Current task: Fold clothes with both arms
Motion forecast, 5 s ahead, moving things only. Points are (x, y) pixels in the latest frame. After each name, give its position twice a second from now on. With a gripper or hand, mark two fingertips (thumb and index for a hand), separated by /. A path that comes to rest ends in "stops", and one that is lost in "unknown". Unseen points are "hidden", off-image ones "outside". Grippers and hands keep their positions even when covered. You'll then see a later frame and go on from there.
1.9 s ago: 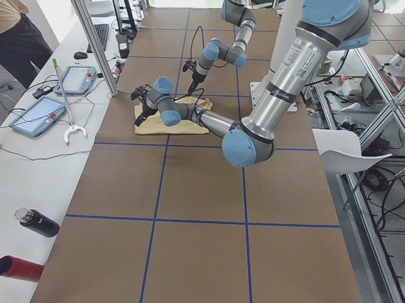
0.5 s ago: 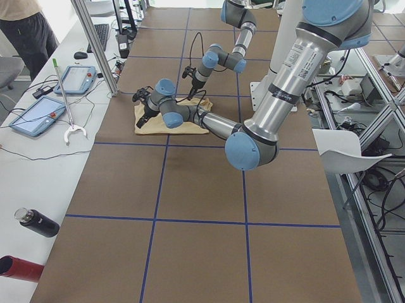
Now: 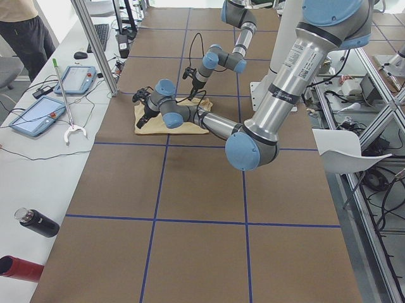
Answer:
pale yellow shirt: (173, 117) (173, 116) (173, 116) (181, 109) (193, 97) stops
hand on the left: outside outside outside outside outside outside outside (65, 25)/(64, 31) (60, 29)/(58, 35) (56, 32)/(53, 38) (54, 34)/(51, 39)
robot's right gripper: (190, 100)/(192, 97) (190, 100)/(192, 97) (191, 98)/(191, 98) (197, 85)/(197, 85) (211, 79)/(211, 79) (209, 79)/(210, 76) (195, 86)/(197, 77) (193, 91)/(195, 80) (192, 92)/(194, 83) (194, 87)/(194, 85) (196, 77)/(196, 76)

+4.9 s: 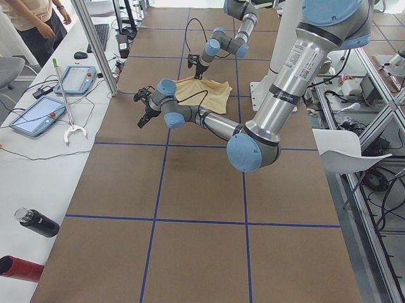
hand on the left: (54, 33)/(51, 39) (55, 34)/(52, 40) (56, 35)/(54, 40) (56, 35)/(53, 41) (55, 35)/(52, 41) (54, 36)/(51, 41) (52, 36)/(49, 42) (51, 37)/(48, 43) (50, 39)/(47, 44) (47, 43)/(44, 49) (43, 50)/(40, 56)
robot's left gripper: (141, 127)/(151, 117) (141, 127)/(151, 117) (148, 123)/(157, 112) (185, 116)/(190, 102) (208, 115)/(210, 102) (216, 112)/(217, 104) (219, 113)/(220, 106) (222, 114)/(223, 107) (224, 114)/(224, 108) (224, 110)/(224, 110) (224, 110)/(224, 109)
robot's right gripper: (196, 79)/(196, 79) (195, 79)/(194, 71) (199, 73)/(199, 64) (207, 67)/(209, 60) (209, 66)/(211, 60) (210, 66)/(212, 60) (210, 66)/(212, 60) (210, 66)/(212, 60) (210, 66)/(212, 61) (210, 67)/(212, 61) (216, 72)/(219, 67)

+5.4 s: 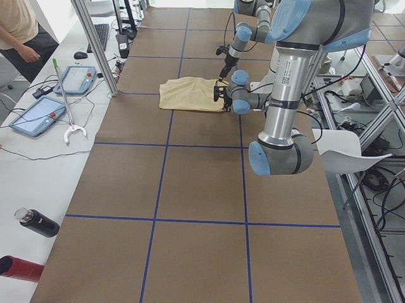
hand on the left: (39, 56)/(37, 61) (46, 50)/(43, 56) (47, 46)/(44, 52) (47, 44)/(44, 51) outside outside outside outside outside outside outside
robot's right gripper: (220, 81)/(224, 77) (222, 86)/(227, 82) (224, 88)/(229, 84) (225, 88)/(230, 84) (226, 89)/(230, 86) (226, 90)/(229, 88) (227, 88)/(227, 88) (226, 84)/(226, 84) (226, 85)/(230, 82) stops

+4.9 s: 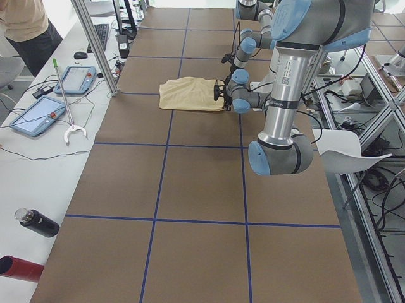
pale yellow shirt: (194, 95) (194, 95) (194, 95) (194, 94) (194, 94) (194, 93) (197, 93) (200, 94) (201, 95) (193, 98) (186, 101)
robot's left gripper: (224, 108)/(224, 108) (224, 108)/(224, 108) (224, 107)/(224, 107) (224, 107)/(224, 107) (225, 106)/(225, 106) (225, 104)/(225, 104) (231, 90)/(231, 90) (234, 83)/(234, 83) (228, 87)/(228, 87) (199, 91)/(199, 91) (171, 99)/(171, 99)
robot's right gripper: (226, 88)/(232, 83) (226, 90)/(230, 86) (226, 91)/(230, 87) (225, 90)/(230, 86) (226, 87)/(227, 86) (225, 85)/(225, 85) (226, 77)/(226, 77) (235, 65)/(235, 65) (224, 65)/(224, 65) (199, 71)/(199, 71) (181, 76)/(181, 76)

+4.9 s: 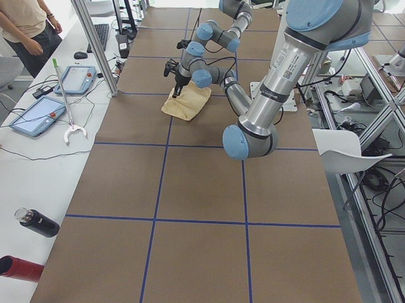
hand on the left: (42, 49)/(40, 55) (44, 49)/(42, 55) (44, 49)/(42, 55) (44, 49)/(42, 55) (44, 49)/(42, 55) (43, 49)/(41, 55) (39, 51)/(37, 58) (29, 60)/(28, 66) (19, 68)/(18, 74) (17, 70)/(14, 78) (27, 68)/(22, 77)
hand on the right: (56, 28)/(58, 33) (56, 28)/(58, 33) outside outside outside outside outside outside (47, 27)/(51, 31) stops
robot's left gripper: (176, 97)/(176, 97) (162, 103)/(162, 102) (157, 103)/(160, 96) (157, 104)/(162, 94) (156, 116)/(165, 106) (146, 149)/(161, 139) (154, 198)/(168, 183) (181, 241)/(191, 217) (184, 240)/(188, 215) (180, 212)/(185, 190) (184, 206)/(189, 184)
robot's right gripper: (184, 76)/(184, 76) (175, 79)/(175, 79) (170, 79)/(174, 76) (169, 78)/(176, 72) (178, 57)/(182, 51) (194, 21)/(195, 14) (213, 9)/(212, 3) stops

